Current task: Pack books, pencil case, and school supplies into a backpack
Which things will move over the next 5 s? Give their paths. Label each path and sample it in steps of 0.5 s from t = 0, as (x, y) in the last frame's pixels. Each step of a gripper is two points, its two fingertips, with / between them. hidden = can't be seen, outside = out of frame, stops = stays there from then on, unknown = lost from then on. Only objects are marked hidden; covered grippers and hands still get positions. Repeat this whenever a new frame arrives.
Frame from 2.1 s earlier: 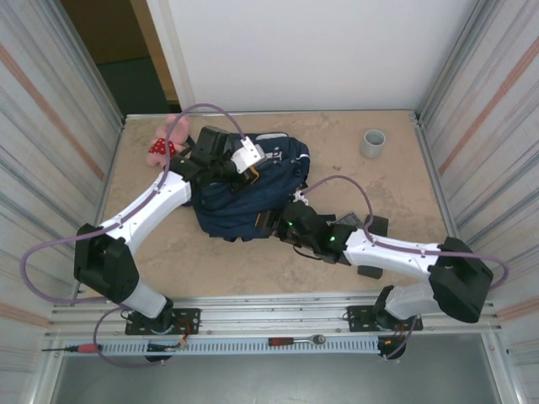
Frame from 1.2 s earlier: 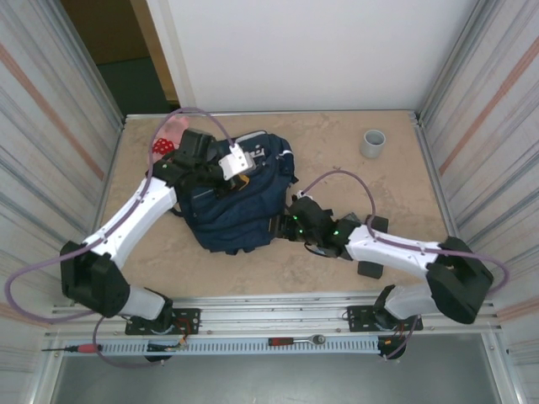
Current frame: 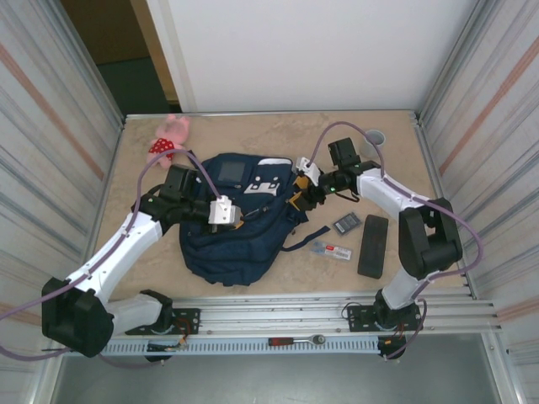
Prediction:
navy blue backpack: (241, 216) (241, 216) (241, 216) (241, 216) (242, 213) (244, 208) (246, 202) stops
robot's left gripper: (242, 219)/(242, 220) (243, 218)/(243, 219) (243, 218)/(243, 219) (244, 216)/(244, 217) (246, 214)/(245, 215) (251, 206)/(251, 207) (260, 200)/(261, 201) (264, 195)/(265, 196) (263, 196)/(264, 197) (264, 200)/(265, 201) (251, 197)/(258, 207)
robot's right gripper: (290, 202)/(293, 188) (289, 211)/(290, 203) (287, 209)/(288, 201) (288, 210)/(289, 207) (288, 203)/(288, 203) (282, 215)/(282, 215) (273, 226)/(273, 226) (259, 223)/(271, 222) (282, 200)/(293, 210) (278, 196)/(280, 199) (277, 202)/(277, 203)

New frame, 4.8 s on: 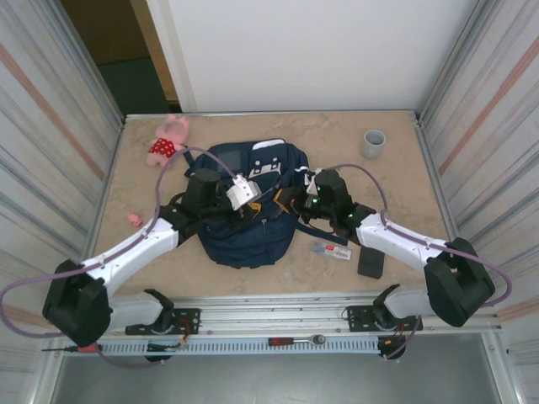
navy blue backpack: (248, 202) (247, 202) (247, 202) (247, 201) (248, 200) (255, 198) (257, 196) (264, 194) stops
robot's left gripper: (256, 198)/(259, 204) (247, 227)/(257, 233) (248, 233)/(262, 237) (257, 227)/(264, 228) (250, 226)/(251, 226) (259, 222)/(259, 223) (255, 221)/(256, 221) (244, 220)/(244, 220) (239, 216)/(240, 216) (220, 188)/(221, 188) (196, 176)/(210, 175)
robot's right gripper: (275, 199)/(276, 200) (274, 202)/(275, 202) (271, 200)/(272, 200) (271, 199)/(271, 200) (282, 197)/(283, 198) (274, 201)/(284, 213) (275, 205)/(276, 206) (279, 195)/(288, 207) (265, 201)/(266, 202) (266, 183)/(267, 183) (264, 180)/(265, 181)

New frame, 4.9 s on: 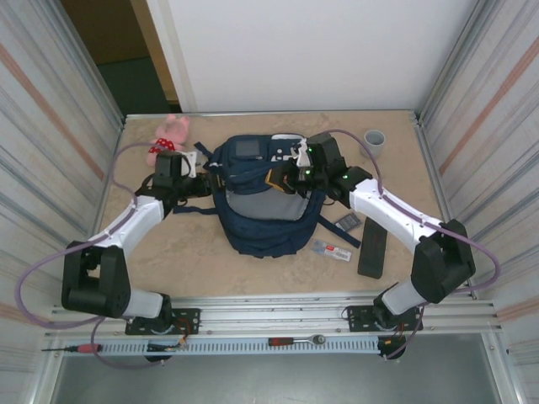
black pencil case: (373, 247) (373, 247) (373, 247) (373, 247) (373, 247) (373, 247) (373, 247) (373, 247) (366, 237) (352, 218) (338, 199)
robot's left gripper: (206, 180)/(216, 179) (211, 176)/(227, 188) (242, 172)/(253, 197) (241, 160)/(255, 190) (251, 177)/(251, 179) (235, 174)/(237, 176) stops
robot's right gripper: (266, 181)/(267, 181) (256, 180)/(257, 180) (255, 179)/(256, 180) (256, 180)/(257, 180) (255, 176)/(265, 184) (310, 189)/(325, 199) (365, 231)/(389, 248) (362, 233)/(388, 247) (364, 234)/(388, 248) (363, 239)/(382, 249) (357, 193)/(376, 200)

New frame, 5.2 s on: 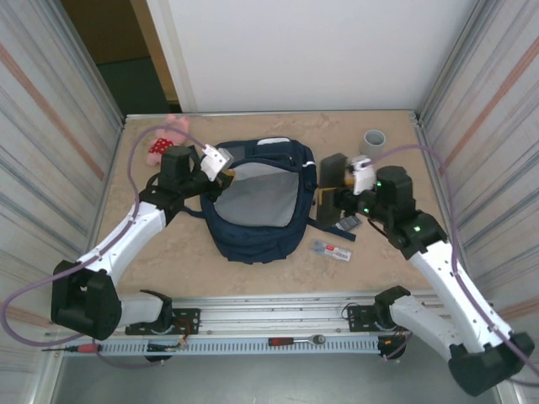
black pencil case: (331, 190) (302, 193) (273, 195) (258, 198) (251, 200) (250, 194) (248, 182) stops
robot's right gripper: (322, 192)/(340, 185) (265, 218)/(269, 196) (259, 211)/(258, 190) (265, 211)/(272, 184) (257, 214)/(268, 208) (250, 216)/(258, 215) (243, 187)/(251, 188) (253, 201)/(268, 201) (319, 217)/(338, 223) (323, 257)/(348, 254) (327, 254)/(351, 251)

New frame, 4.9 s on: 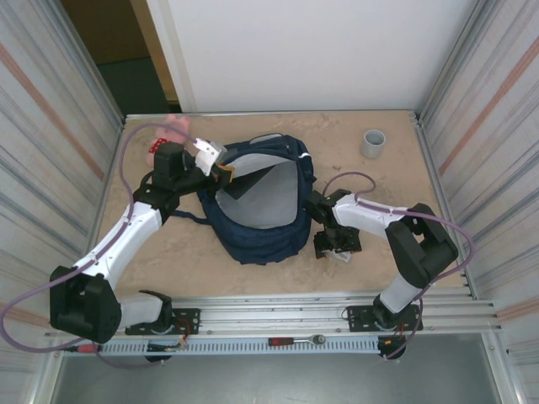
navy blue backpack: (257, 198) (257, 198) (256, 198) (256, 199) (256, 199) (256, 199) (257, 200) (268, 212) (271, 214) stops
clear stationery pack with red and white label: (331, 250) (329, 238) (328, 225) (326, 213) (287, 200) (259, 189) (256, 191) hidden hidden hidden hidden
robot's left gripper: (231, 166)/(232, 167) (230, 166)/(232, 168) (230, 167)/(232, 168) (230, 166)/(232, 168) (231, 167)/(233, 168) (232, 167)/(233, 168) (234, 176)/(235, 177) (257, 232)/(256, 241) (233, 187)/(242, 213) (196, 183)/(213, 188) (200, 190)/(215, 195)
robot's right gripper: (326, 258)/(350, 253) (325, 247)/(349, 248) (332, 248)/(344, 250) (317, 217)/(328, 220) (268, 197)/(277, 203) (253, 184)/(265, 197) (271, 192)/(285, 204) (316, 192)/(334, 200) (306, 207)/(328, 200) (265, 259)/(269, 231) (271, 238)/(271, 235)

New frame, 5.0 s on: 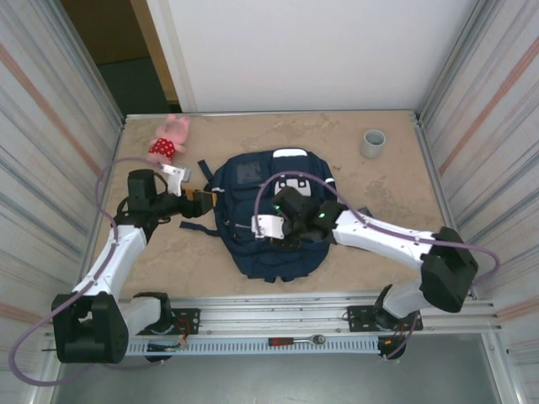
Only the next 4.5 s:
navy blue backpack: (273, 214) (282, 211) (282, 212) (281, 211) (279, 202) (278, 202) (277, 203) (276, 203) (276, 198) (276, 195)
robot's left gripper: (200, 190)/(215, 196) (232, 207)/(236, 224) (235, 220)/(237, 233) (239, 226)/(239, 227) (238, 223)/(239, 224) (238, 226)/(239, 226) (238, 226)/(239, 227) (253, 238)/(253, 239) (257, 225)/(262, 241) (247, 208)/(249, 232)
robot's right gripper: (272, 237)/(272, 235) (288, 228)/(287, 225) (286, 229)/(286, 226) (286, 226)/(286, 224) (282, 221)/(289, 205) (288, 224)/(304, 230) (280, 225)/(287, 233) (284, 225)/(285, 226) (285, 216)/(286, 217) (289, 215)/(290, 215)

